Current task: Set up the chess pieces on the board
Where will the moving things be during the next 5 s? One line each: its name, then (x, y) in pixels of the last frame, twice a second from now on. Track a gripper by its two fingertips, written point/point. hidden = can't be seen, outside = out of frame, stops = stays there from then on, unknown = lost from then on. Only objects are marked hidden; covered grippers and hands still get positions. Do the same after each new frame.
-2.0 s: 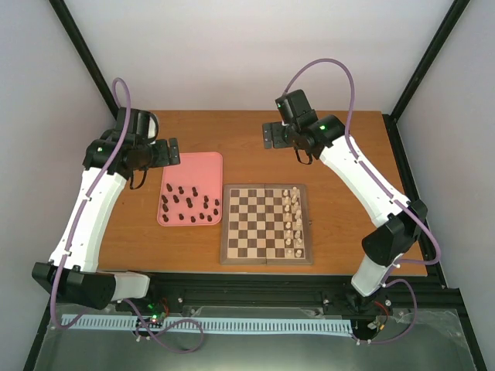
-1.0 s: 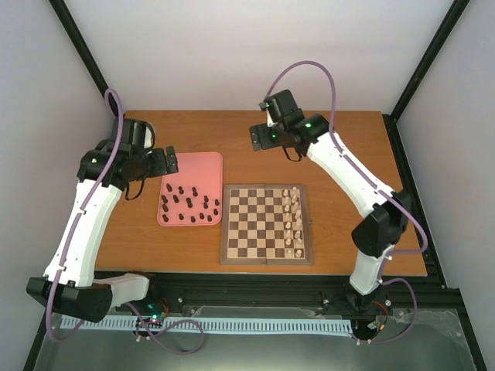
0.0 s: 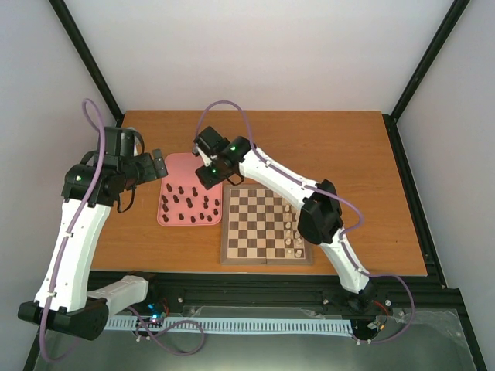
robot's left gripper: (128, 171)/(162, 162) (129, 174)/(162, 163) (132, 170)/(164, 158) (133, 168)/(165, 156) (145, 182)/(165, 175) (164, 185)/(180, 182) (175, 182)/(187, 181) (174, 180)/(183, 179) (175, 185)/(184, 184) stops
robot's right gripper: (202, 183)/(216, 174) (189, 185)/(203, 176) (183, 187)/(195, 178) (180, 188)/(191, 180) (212, 160)/(223, 155) (231, 152)/(243, 147) (240, 153)/(252, 149) (243, 154)/(256, 150) stops

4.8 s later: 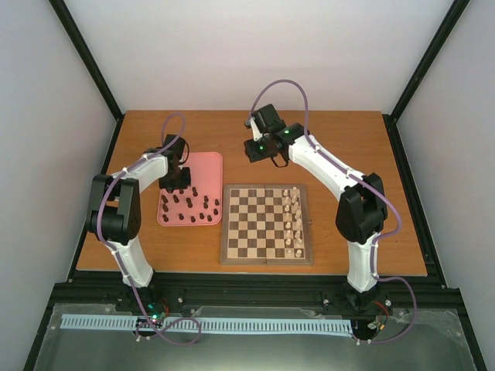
dark chess rook: (181, 190) (181, 190) (181, 190) (181, 191) hidden hidden (233, 188) (234, 190) stops
robot's left gripper: (176, 187)/(183, 186) (176, 186)/(183, 185) (177, 188)/(182, 187) (178, 191)/(181, 191) (180, 172)/(183, 172) (224, 179)/(227, 179) (232, 189)/(235, 189) (234, 191)/(237, 191) (234, 191)/(238, 192) (233, 192)/(238, 192) (229, 191)/(240, 192)
robot's right gripper: (247, 153)/(259, 149) (247, 154)/(260, 150) (248, 156)/(260, 152) (248, 156)/(260, 152) (248, 156)/(260, 152) (255, 152)/(267, 149) (258, 158)/(270, 155) stops

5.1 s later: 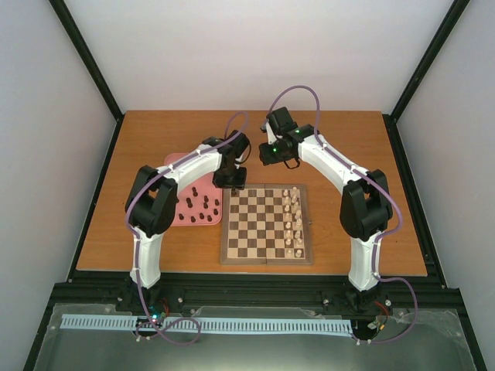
robot's left gripper: (229, 188)/(243, 189) (195, 161)/(225, 160) (135, 167)/(167, 157) (134, 172)/(166, 162) (134, 175)/(166, 165) (136, 176)/(168, 166) (138, 176)/(169, 166) (139, 176)/(170, 166) (141, 176)/(172, 167) stops
robot's right gripper: (261, 159)/(273, 156) (258, 148)/(272, 145) (204, 175)/(216, 168) (201, 203)/(210, 197) (203, 201)/(211, 197) (201, 197)/(210, 194) (204, 198)/(208, 196) (206, 190)/(209, 189) (237, 168)/(239, 168) (243, 183)/(245, 182) (242, 187)/(244, 187)

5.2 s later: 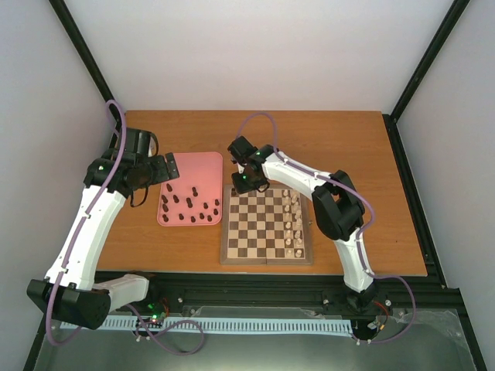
robot's left gripper: (144, 176)/(175, 167) (144, 177)/(175, 168) (144, 177)/(175, 168) (144, 177)/(175, 168) (146, 178)/(176, 169) (158, 189)/(185, 183) (154, 188)/(171, 182) (160, 191)/(170, 186) (161, 193)/(169, 189) (162, 199)/(168, 195) (165, 198)/(167, 196)
robot's right gripper: (242, 189)/(245, 188) (242, 193)/(245, 192) (241, 192)/(245, 191) (238, 191)/(246, 189) (235, 178)/(245, 175) (230, 154)/(242, 151) (233, 162)/(244, 159) (237, 159)/(248, 157) stops

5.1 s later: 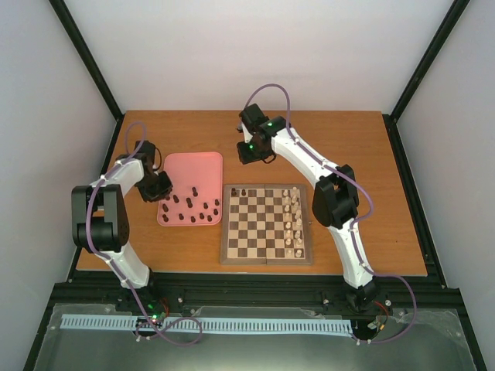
dark chess bishop: (166, 196) (161, 176) (197, 188) (220, 200) (230, 207) stops
robot's left gripper: (164, 197)/(167, 195) (160, 177)/(163, 175) (194, 188)/(197, 187) (220, 201)/(223, 200) (229, 208)/(232, 208) (232, 210)/(235, 209) (231, 209)/(234, 209) (232, 207)/(235, 207) (231, 207)/(236, 206) (232, 207)/(238, 207) (232, 207)/(240, 207)
robot's right gripper: (241, 160)/(252, 158) (242, 156)/(252, 154) (245, 157)/(256, 154) (250, 159)/(261, 157) (252, 159)/(263, 157) (254, 158)/(264, 156) stops

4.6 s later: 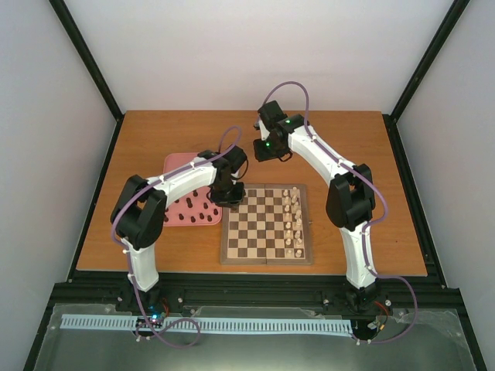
dark chess bishop: hidden hidden hidden (169, 187) (169, 187) (169, 187) (170, 187) (170, 183) (177, 170) (212, 186) (228, 196)
robot's left gripper: (232, 207)/(239, 207) (230, 207)/(240, 206) (219, 197)/(236, 197) (166, 189)/(185, 183) (162, 193)/(176, 187) (165, 187)/(176, 182) (164, 187)/(172, 184) (168, 185)/(170, 184) (178, 163)/(180, 162) (224, 182)/(226, 182) (228, 196)/(230, 195)

